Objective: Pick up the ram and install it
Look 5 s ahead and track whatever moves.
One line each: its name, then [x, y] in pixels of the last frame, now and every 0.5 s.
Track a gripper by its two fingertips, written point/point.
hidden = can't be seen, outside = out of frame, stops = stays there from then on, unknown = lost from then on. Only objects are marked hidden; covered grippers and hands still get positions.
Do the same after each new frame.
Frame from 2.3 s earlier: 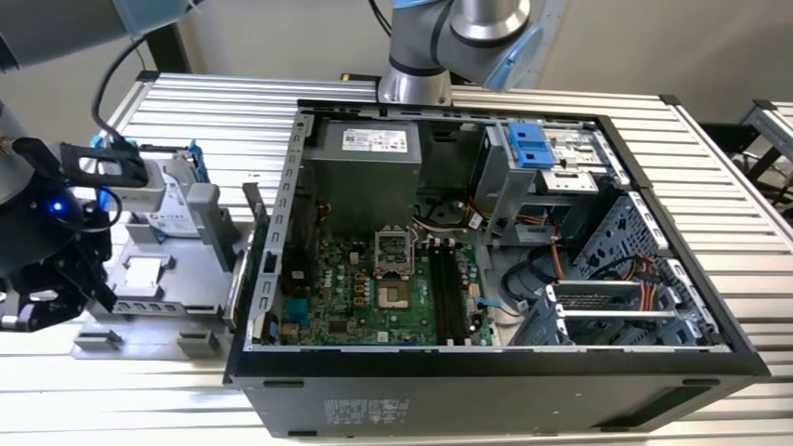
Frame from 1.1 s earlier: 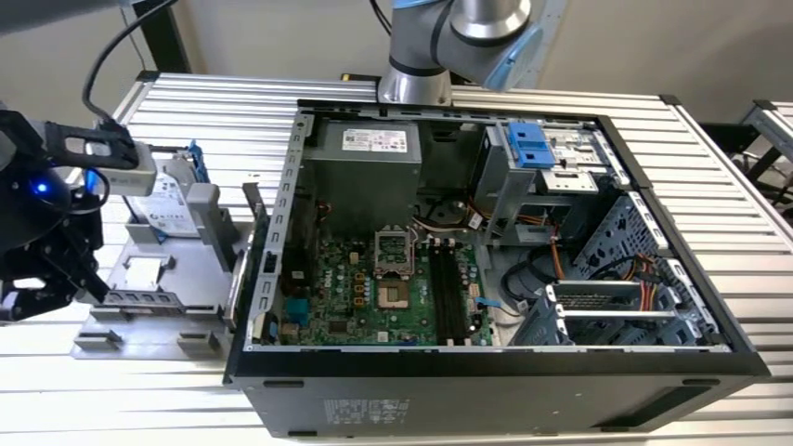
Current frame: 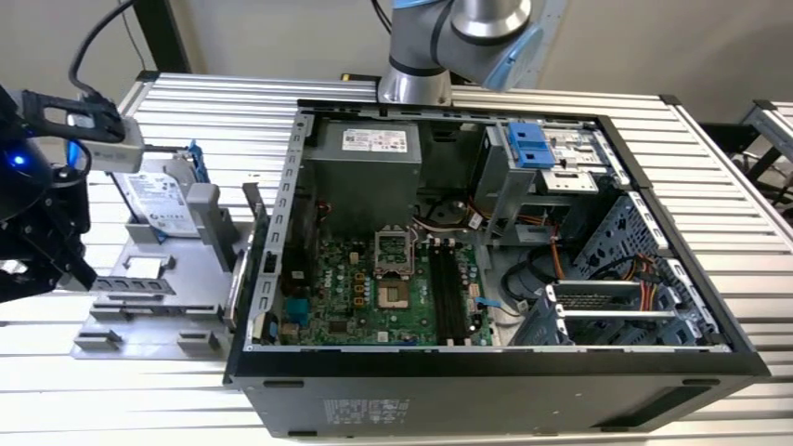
RAM stick: [110, 285] [101, 275] [91, 265] [76, 249] [59, 232] [52, 225] [54, 225] [65, 225] [78, 225] [92, 225] [106, 225]
gripper: [83, 282]/[83, 282] [76, 274]/[76, 274] [67, 264]/[67, 264] [52, 248]/[52, 248] [36, 230]/[36, 230] [29, 222]/[29, 222] [29, 222]/[29, 222] [39, 222]/[39, 222] [54, 222]/[54, 222] [70, 222]/[70, 222] [88, 221]/[88, 221]

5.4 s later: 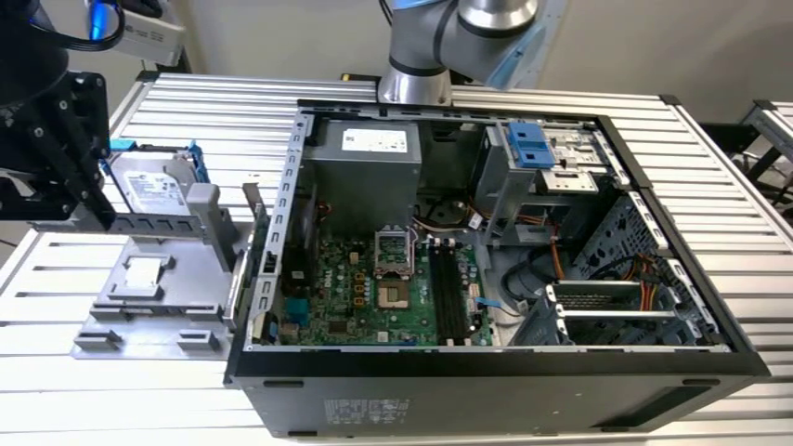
RAM stick: [118, 224] [129, 224] [136, 224] [146, 225] [159, 225] [176, 225] [193, 225] [210, 225] [226, 225] [243, 225] [259, 225]
gripper: [101, 221]/[101, 221] [118, 221]/[118, 221] [122, 221]/[122, 221] [126, 221]/[126, 221] [142, 221]/[142, 221] [159, 222]/[159, 222] [177, 222]/[177, 222] [195, 222]/[195, 222] [212, 222]/[212, 222] [230, 222]/[230, 222] [249, 223]/[249, 223]

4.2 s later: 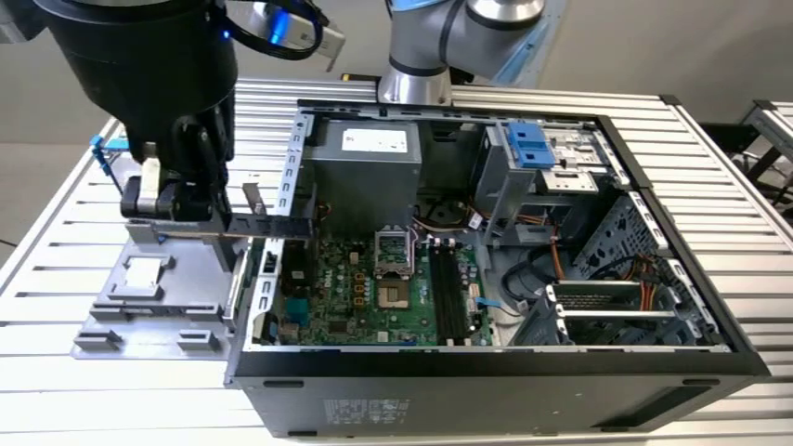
RAM stick: [232, 225] [249, 225] [268, 225] [286, 225] [305, 225] [319, 225] [333, 225] [346, 225] [361, 225] [376, 225] [392, 225]
gripper: [219, 222]/[219, 222] [237, 222]/[237, 222] [257, 223]/[257, 223] [275, 223]/[275, 223] [292, 223]/[292, 223] [307, 223]/[307, 223] [322, 223]/[322, 223] [336, 224]/[336, 224] [350, 224]/[350, 224] [364, 224]/[364, 224] [379, 224]/[379, 224]

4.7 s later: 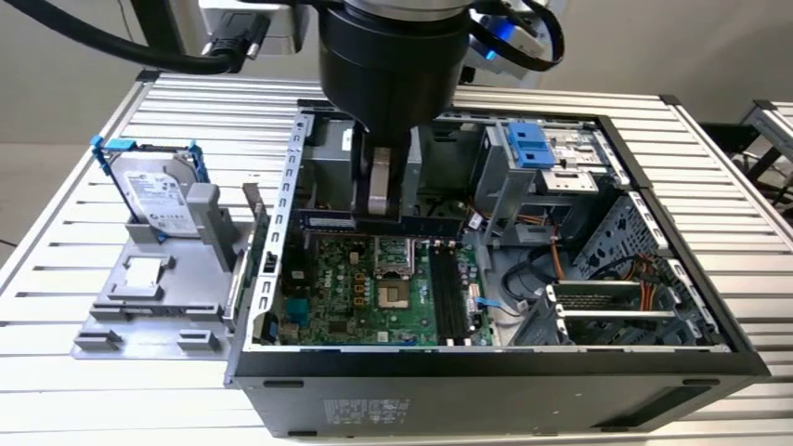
RAM stick: [382, 225] [398, 225] [415, 225] [431, 225] [448, 225] [466, 226] [483, 226] [501, 227] [515, 227] [523, 227] [525, 227]
gripper: [370, 224]/[370, 224] [385, 224]/[385, 224] [400, 224]/[400, 224] [417, 224]/[417, 224] [434, 225]/[434, 225] [451, 225]/[451, 225] [467, 225]/[467, 225] [484, 225]/[484, 225] [500, 225]/[500, 225] [509, 225]/[509, 225] [510, 225]/[510, 225]

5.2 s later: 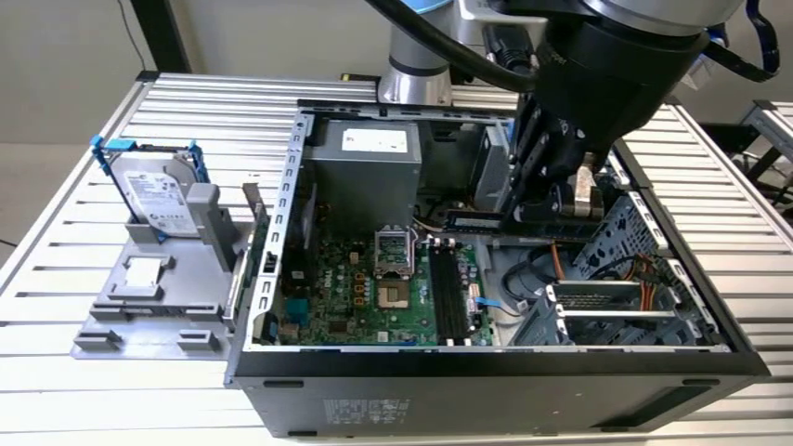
RAM stick: [525, 227] [523, 219] [520, 211] [518, 202] [515, 193] [512, 183] [509, 174] [506, 166] [503, 158] [500, 150] [499, 147]
gripper: [510, 225]/[510, 225] [509, 219]/[509, 219] [506, 210]/[506, 210] [503, 201]/[503, 201] [500, 192]/[500, 192] [497, 183]/[497, 183] [495, 175]/[495, 175] [492, 166]/[492, 166] [489, 157]/[489, 157] [487, 149]/[487, 149] [485, 144]/[485, 144]

